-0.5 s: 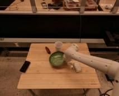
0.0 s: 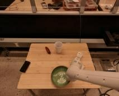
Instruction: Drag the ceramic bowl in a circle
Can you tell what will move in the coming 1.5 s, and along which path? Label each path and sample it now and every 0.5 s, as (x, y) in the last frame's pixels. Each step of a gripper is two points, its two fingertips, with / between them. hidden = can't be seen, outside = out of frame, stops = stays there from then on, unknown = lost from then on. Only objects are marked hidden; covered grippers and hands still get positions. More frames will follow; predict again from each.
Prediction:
green ceramic bowl: (61, 76) (44, 94) (31, 82) (38, 72)
robot's right gripper: (70, 79)/(69, 79) (54, 93)/(53, 93) (40, 81)/(40, 81) (47, 71)/(46, 71)

